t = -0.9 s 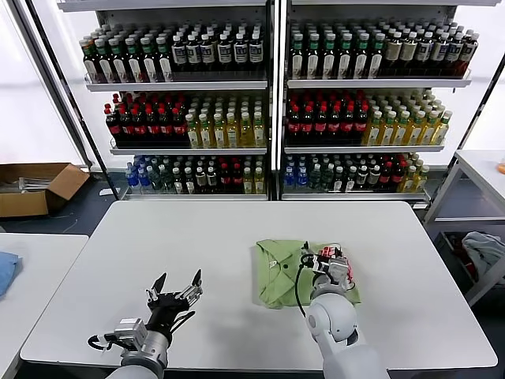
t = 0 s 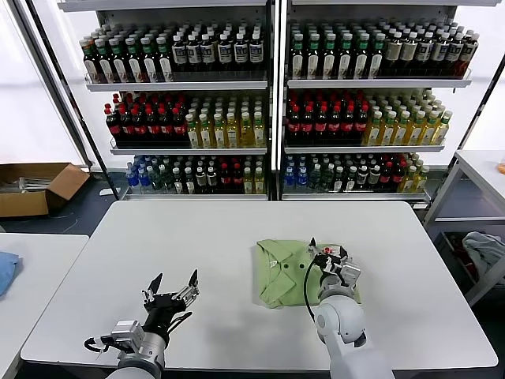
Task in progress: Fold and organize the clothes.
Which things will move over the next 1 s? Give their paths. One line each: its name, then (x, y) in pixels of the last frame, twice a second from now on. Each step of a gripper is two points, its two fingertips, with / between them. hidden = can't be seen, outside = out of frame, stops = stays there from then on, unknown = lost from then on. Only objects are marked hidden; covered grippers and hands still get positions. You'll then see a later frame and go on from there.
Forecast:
robot's left gripper: (163, 275)/(196, 271) (155, 270)/(189, 265) (150, 264)/(184, 261)
robot's right gripper: (340, 249)/(313, 239) (363, 251)/(331, 249) (383, 265)/(348, 263)

